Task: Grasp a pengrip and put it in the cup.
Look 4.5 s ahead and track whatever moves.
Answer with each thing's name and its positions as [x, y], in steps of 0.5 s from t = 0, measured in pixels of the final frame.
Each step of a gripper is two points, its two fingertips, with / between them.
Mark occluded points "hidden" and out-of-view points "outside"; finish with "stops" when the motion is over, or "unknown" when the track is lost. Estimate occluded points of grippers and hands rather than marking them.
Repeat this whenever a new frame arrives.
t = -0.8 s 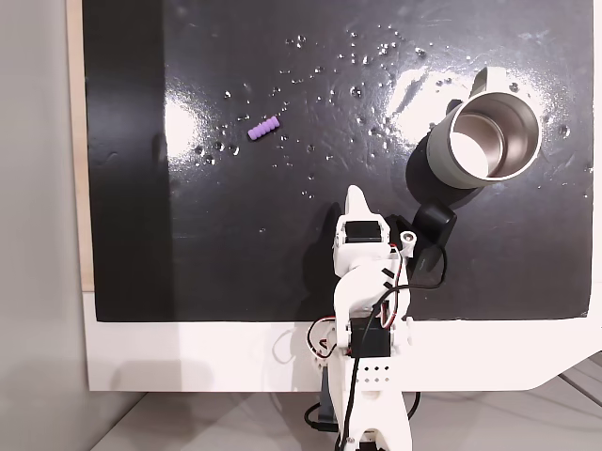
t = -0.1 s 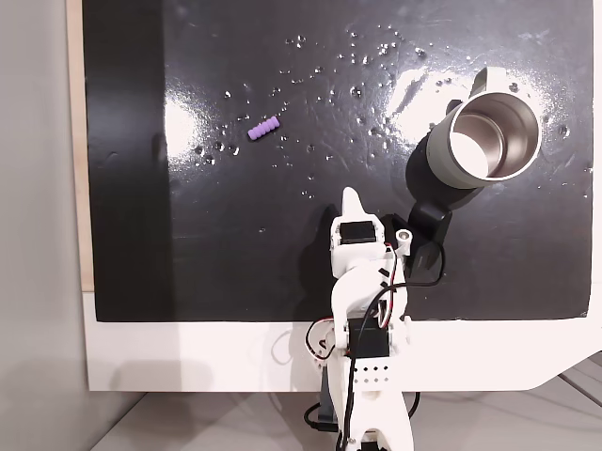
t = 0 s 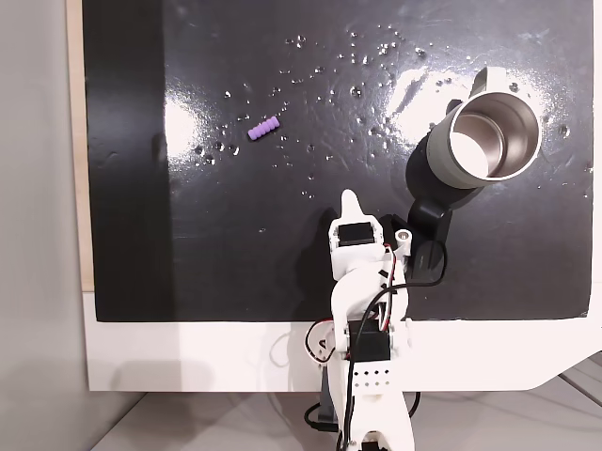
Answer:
purple pen grip: [263, 129] [263, 129] [263, 129] hidden hidden hidden hidden [396, 115] [425, 124] [462, 135]
gripper: [352, 197]/[352, 197] [341, 165]/[339, 151] [311, 143]/[307, 117] [293, 134]/[291, 109] [270, 135]/[266, 112] [268, 138]/[266, 125] [270, 126]/[269, 126] [361, 117]/[361, 116] [500, 138]/[500, 137] [503, 131]/[520, 92]

